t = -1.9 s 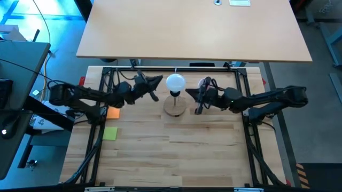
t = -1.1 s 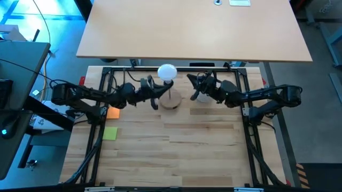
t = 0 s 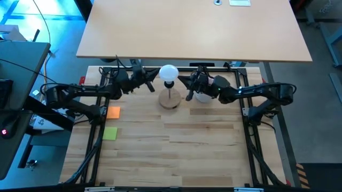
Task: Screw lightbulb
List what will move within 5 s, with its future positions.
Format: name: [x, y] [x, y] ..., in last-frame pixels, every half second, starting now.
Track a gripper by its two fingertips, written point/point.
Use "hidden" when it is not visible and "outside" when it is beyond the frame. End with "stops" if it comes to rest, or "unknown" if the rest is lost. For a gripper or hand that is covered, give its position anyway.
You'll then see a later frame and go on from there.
robot's left gripper: [161, 69]/[161, 69] [165, 78]/[165, 78] [155, 72]/[155, 72] [160, 70]/[160, 70] [162, 78]/[162, 78] [154, 68]/[154, 68] [158, 73]/[158, 73] [157, 78]/[157, 78] [155, 76]/[155, 76] [155, 81]/[155, 81] [149, 76]/[149, 76]
robot's right gripper: [178, 77]/[178, 77] [181, 68]/[181, 68] [179, 73]/[179, 73] [176, 74]/[176, 74] [180, 65]/[180, 65] [176, 72]/[176, 72] [174, 68]/[174, 68] [178, 63]/[178, 63] [173, 71]/[173, 71] [174, 60]/[174, 60] [174, 76]/[174, 76]

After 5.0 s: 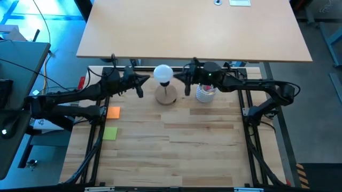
robot's left gripper: [149, 76]/[149, 76] [151, 75]/[151, 75] [152, 68]/[152, 68] [156, 73]/[156, 73] [151, 69]/[151, 69] [156, 74]/[156, 74] [152, 68]/[152, 68] [157, 75]/[157, 75] [150, 71]/[150, 71] [155, 77]/[155, 77] [151, 70]/[151, 70]
robot's right gripper: [174, 76]/[174, 76] [172, 76]/[172, 76] [175, 72]/[175, 72] [177, 67]/[177, 67] [178, 69]/[178, 69] [175, 68]/[175, 68] [178, 68]/[178, 68] [175, 65]/[175, 65] [177, 67]/[177, 67] [174, 67]/[174, 67] [178, 65]/[178, 65]

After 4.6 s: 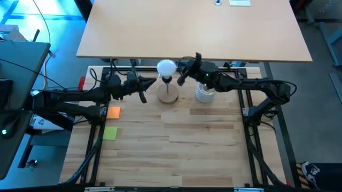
robot's left gripper: [156, 79]/[156, 79] [151, 69]/[151, 69] [157, 76]/[157, 76] [153, 69]/[153, 69] [158, 77]/[158, 77] [152, 70]/[152, 70] [159, 77]/[159, 77] [154, 72]/[154, 72] [159, 78]/[159, 78] [151, 69]/[151, 69] [154, 70]/[154, 70]

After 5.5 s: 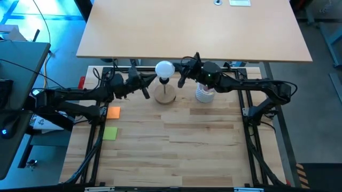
robot's left gripper: [157, 75]/[157, 75] [155, 77]/[155, 77] [152, 68]/[152, 68] [155, 77]/[155, 77] [154, 69]/[154, 69] [157, 77]/[157, 77] [153, 70]/[153, 70] [161, 80]/[161, 80] [148, 66]/[148, 66] [156, 70]/[156, 70] [151, 66]/[151, 66]
robot's right gripper: [174, 65]/[174, 65] [183, 55]/[183, 55] [174, 69]/[174, 69] [178, 57]/[178, 57] [174, 66]/[174, 66] [179, 56]/[179, 56] [177, 67]/[177, 67] [177, 59]/[177, 59] [177, 69]/[177, 69] [174, 63]/[174, 63] [180, 63]/[180, 63]

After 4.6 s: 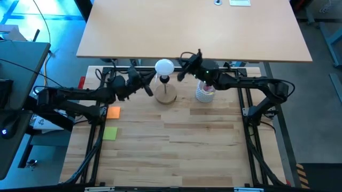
robot's left gripper: [156, 71]/[156, 71] [152, 66]/[152, 66] [157, 74]/[157, 74] [150, 67]/[150, 67] [158, 71]/[158, 71] [151, 73]/[151, 73] [157, 70]/[157, 70] [155, 76]/[155, 76] [157, 70]/[157, 70] [153, 71]/[153, 71] [161, 72]/[161, 72]

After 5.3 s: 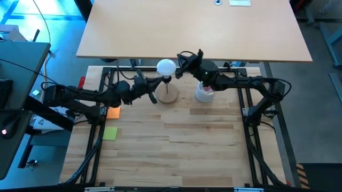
white light bulb: [166, 68] [166, 68] [166, 68] [166, 66] [169, 69] [176, 82] [185, 101] [194, 120] [201, 137] [209, 148] [217, 151]
robot's left gripper: [163, 78]/[163, 78] [155, 70]/[155, 70] [156, 70]/[156, 70] [157, 72]/[157, 72] [158, 72]/[158, 72] [154, 79]/[154, 79] [157, 88]/[157, 88] [158, 90]/[158, 90] [146, 90]/[146, 90] [127, 85]/[127, 85] [134, 91]/[134, 91]
robot's right gripper: [177, 56]/[177, 56] [178, 73]/[178, 72] [167, 80]/[170, 72] [166, 74]/[167, 70] [166, 72]/[167, 68] [180, 99]/[181, 94] [201, 126]/[203, 123] [205, 124]/[208, 119] [211, 125]/[213, 119] [219, 114]/[218, 111] [218, 112]/[218, 111]

